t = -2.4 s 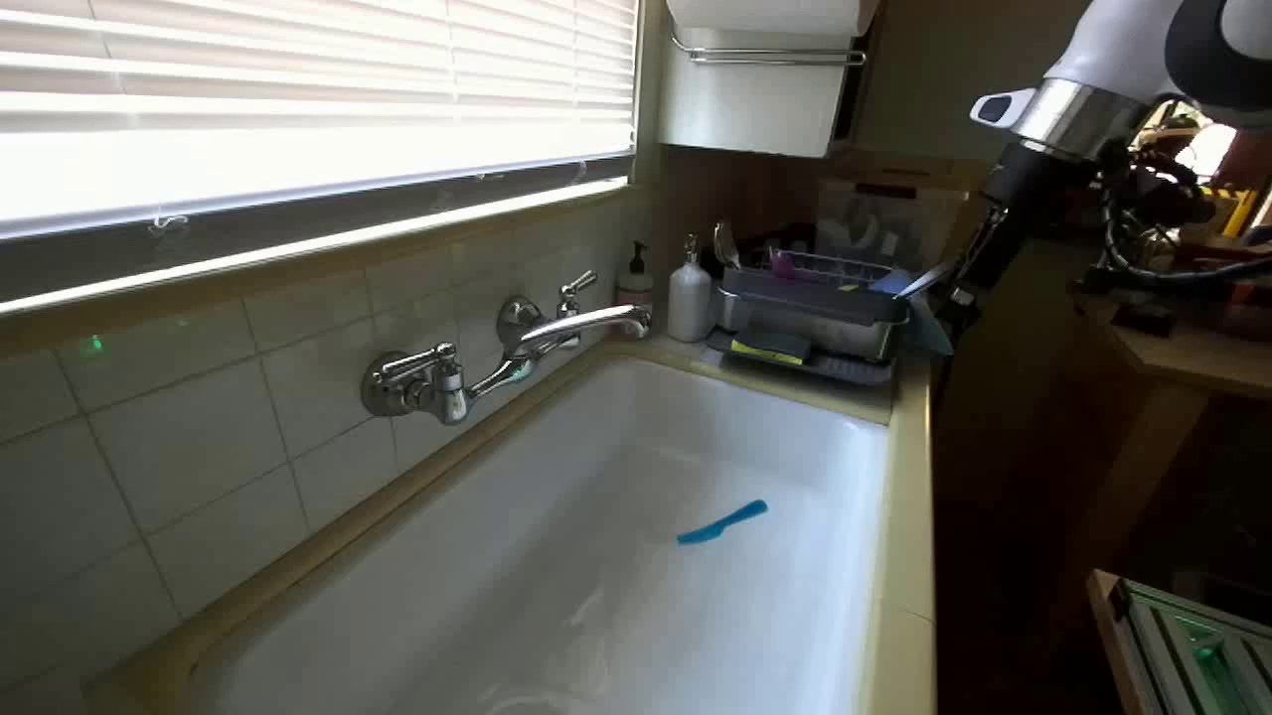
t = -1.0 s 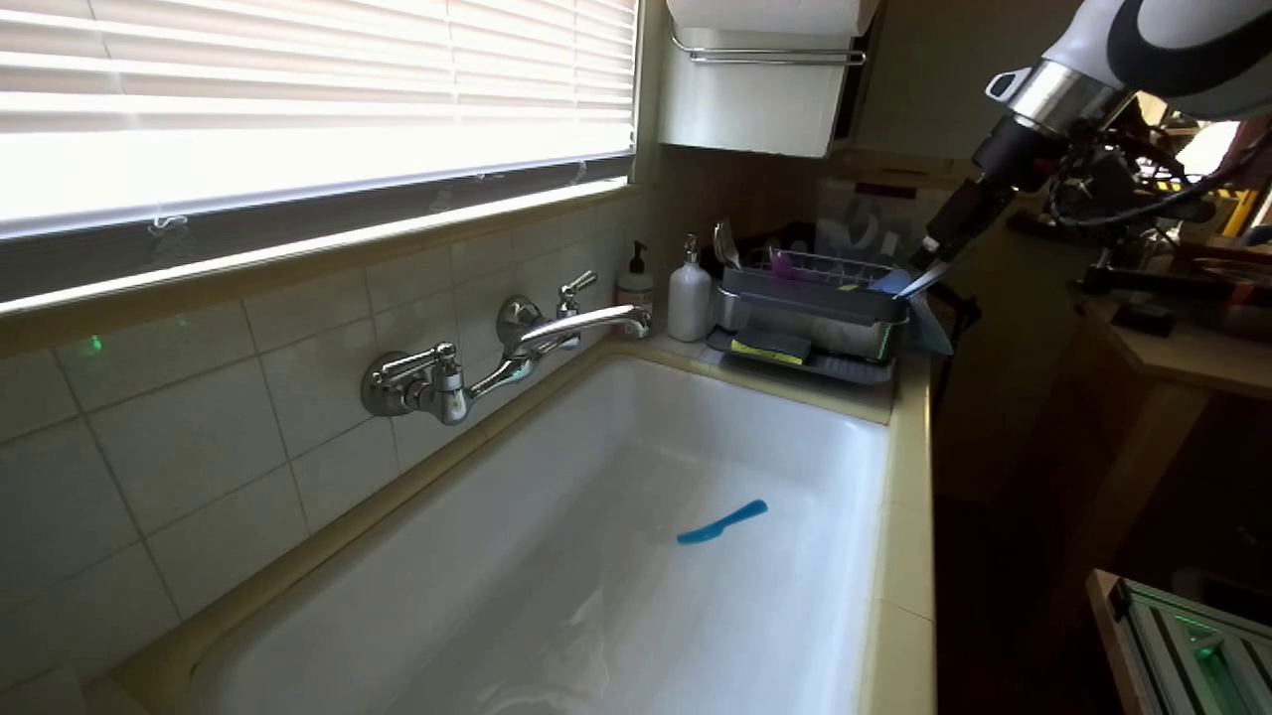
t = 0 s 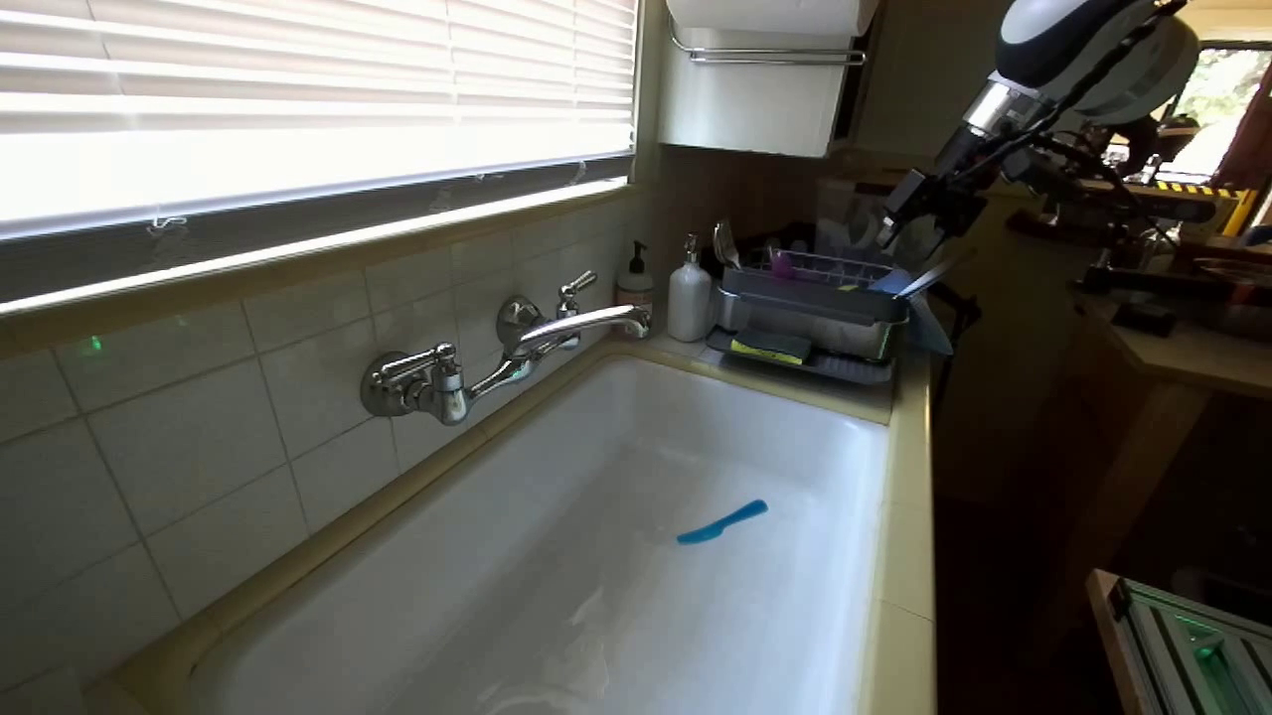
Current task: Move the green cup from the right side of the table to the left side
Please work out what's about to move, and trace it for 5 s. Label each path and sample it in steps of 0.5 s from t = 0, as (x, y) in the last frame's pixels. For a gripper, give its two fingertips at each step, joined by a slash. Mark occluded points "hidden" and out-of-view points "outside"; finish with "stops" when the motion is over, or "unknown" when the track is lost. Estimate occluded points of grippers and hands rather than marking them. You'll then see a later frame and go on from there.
green plastic cup: (865, 304) (865, 304) (865, 304) (865, 304) (865, 304) (865, 304) (865, 304) (865, 304) (867, 302) (870, 289) (868, 269)
gripper: (921, 257)/(883, 248) (919, 256)/(879, 247) (912, 254)/(869, 242) (893, 261)/(850, 250) (885, 274)/(841, 263) (883, 287)/(838, 276) (893, 293)/(846, 281) (873, 302)/(852, 296) (860, 292)/(857, 291) (860, 277)/(858, 276) (860, 254)/(857, 253)

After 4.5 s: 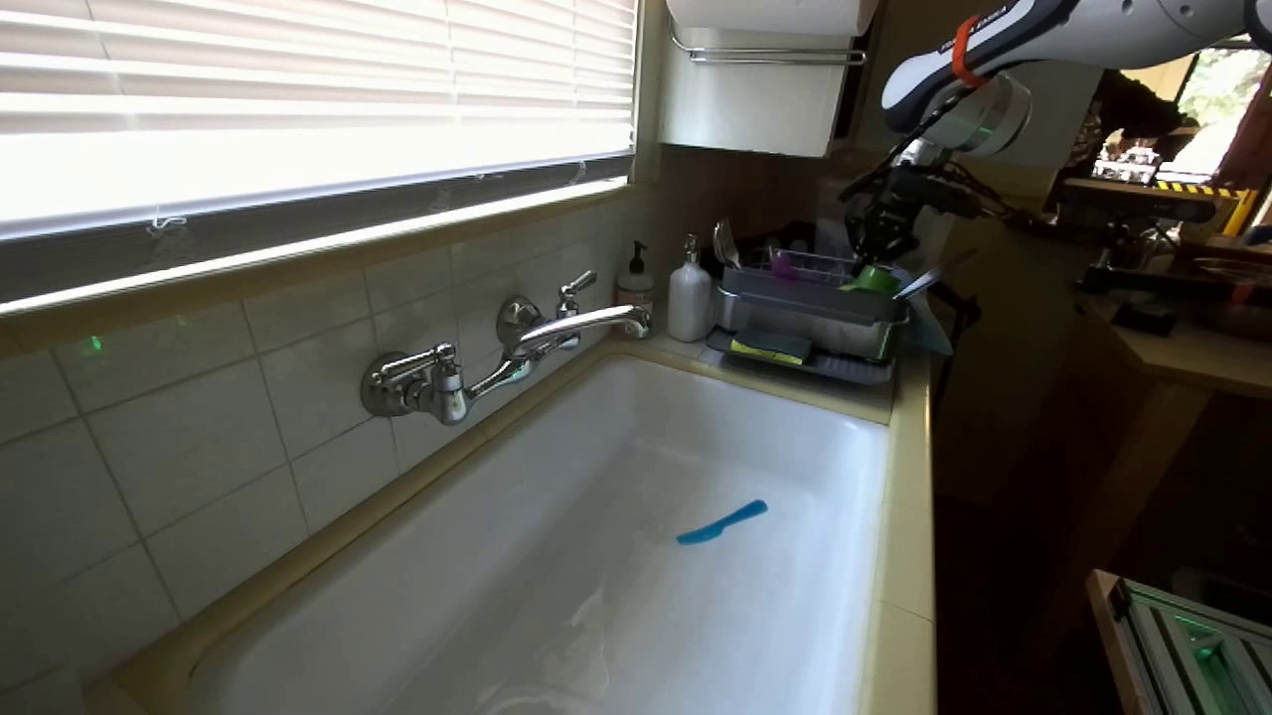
green plastic cup: (871, 290) (868, 270) (865, 251) (865, 243) (868, 237) (867, 235) (846, 260) (819, 310) (803, 355) (801, 357) (772, 391)
gripper: (861, 278)/(858, 278) (860, 255)/(858, 254) (858, 234)/(856, 233) (859, 226)/(857, 225) (864, 224)/(862, 224) (862, 222)/(861, 222) (843, 246)/(842, 247) (813, 301)/(812, 302) (797, 347)/(796, 348) (795, 351)/(794, 352) (775, 377)/(774, 377)

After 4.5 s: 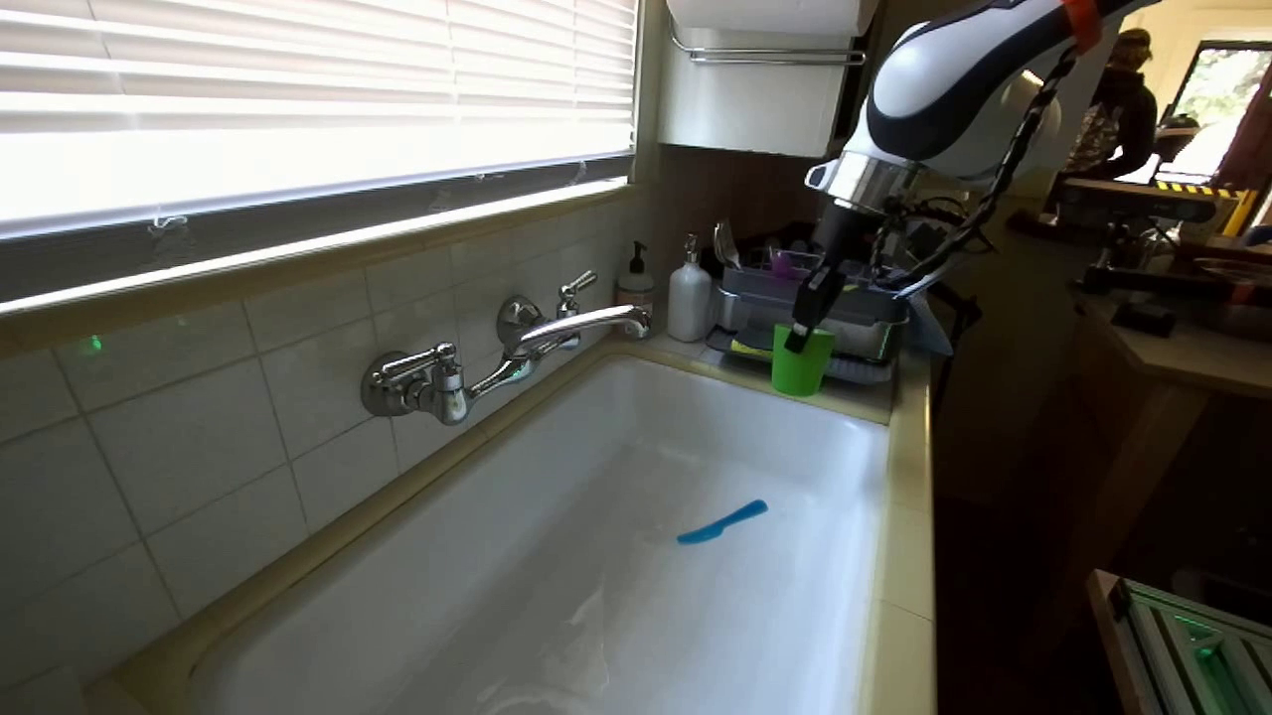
green plastic cup: (801, 357) (770, 393) (740, 429) (713, 460) (697, 479) (684, 493) (665, 500) (647, 506) (635, 511) stops
gripper: (795, 351)/(794, 351) (772, 379)/(771, 380) (732, 425)/(731, 426) (708, 460)/(707, 462) (690, 483)/(689, 485) (686, 492)/(686, 494) (674, 503)/(673, 504) (642, 515)/(642, 517) (631, 515)/(631, 517) stops

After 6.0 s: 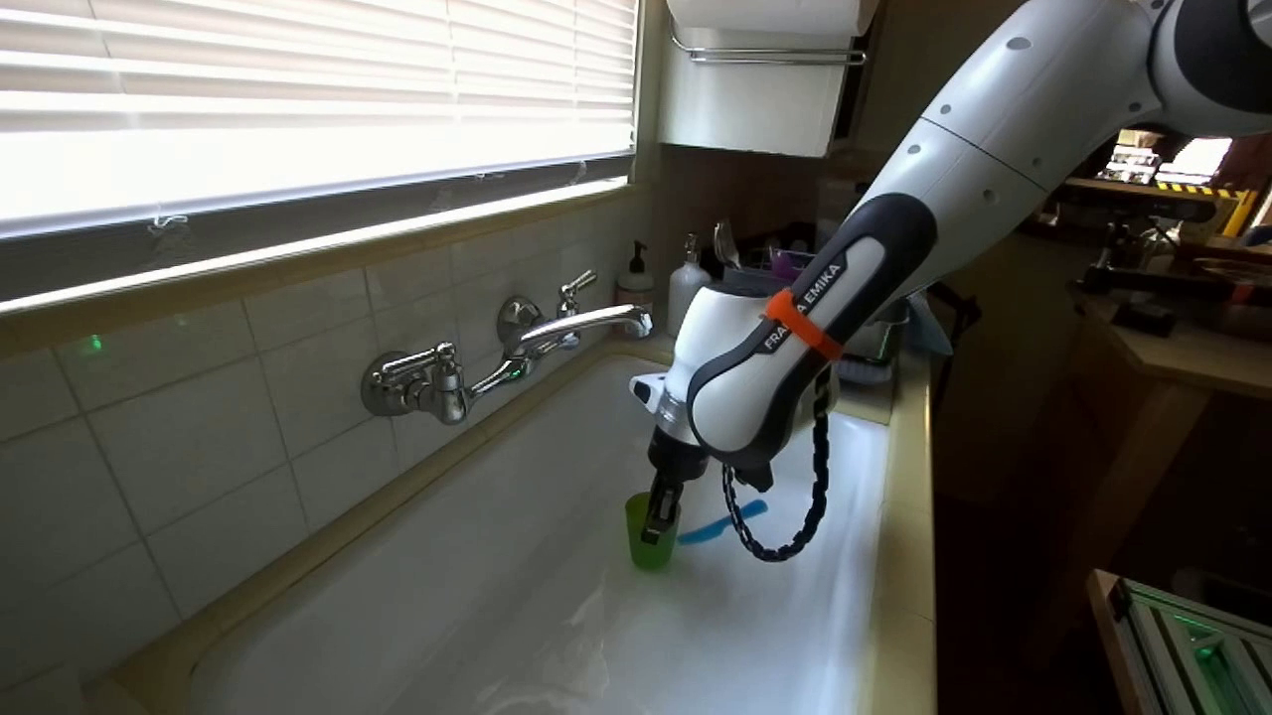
green plastic cup: (652, 530) (664, 543) (662, 548) (660, 552) (658, 556) (658, 556) (658, 556) (658, 556) (650, 550) (638, 542) (632, 533)
gripper: (649, 538)/(649, 541) (679, 554)/(676, 583) (672, 541)/(666, 587) (663, 541)/(657, 587) (656, 530)/(648, 575) (655, 526)/(648, 571) (668, 496)/(660, 540) (674, 483)/(663, 522) (665, 517)/(659, 535) (642, 521)/(641, 523) (634, 511)/(633, 513)

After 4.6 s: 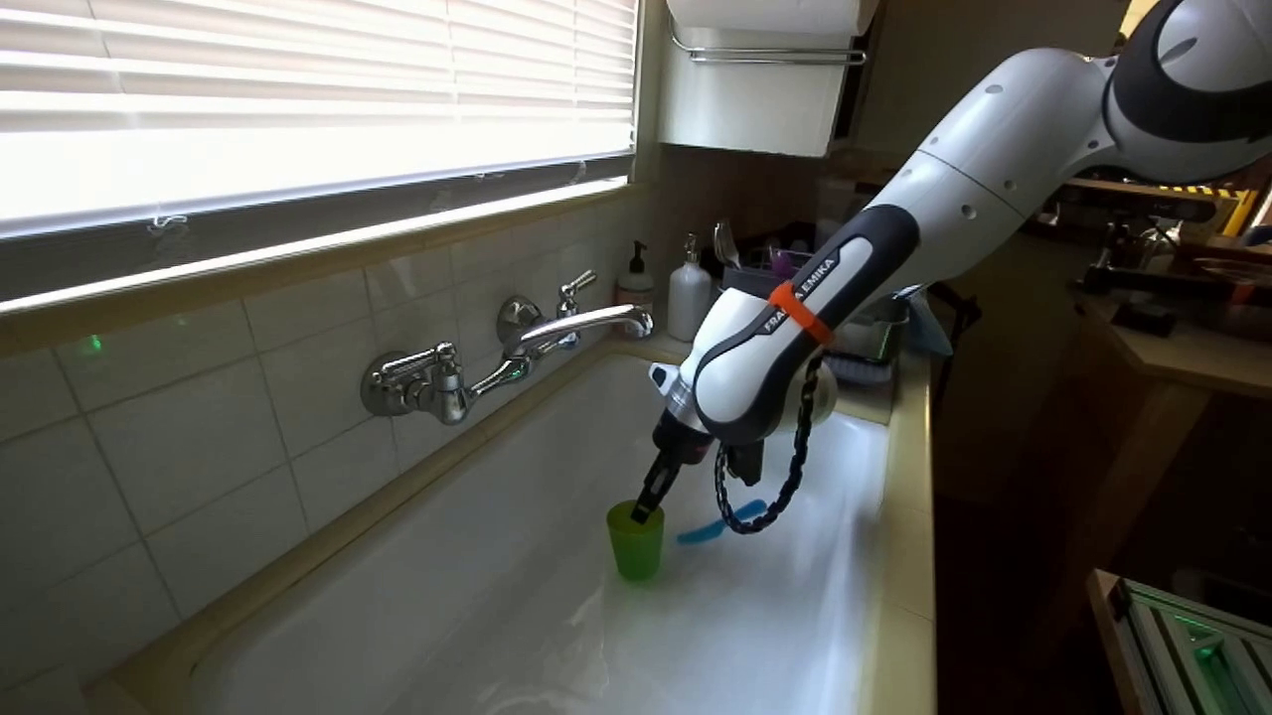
gripper: (640, 519)/(639, 521) (634, 509)/(633, 511) (637, 503)/(636, 505) (638, 497)/(631, 510) (646, 484)/(628, 514) (649, 480)/(629, 512) (660, 471)/(641, 504) (679, 460)/(662, 494) (708, 456)/(690, 490) (728, 449)/(707, 479) (754, 432)/(735, 458)

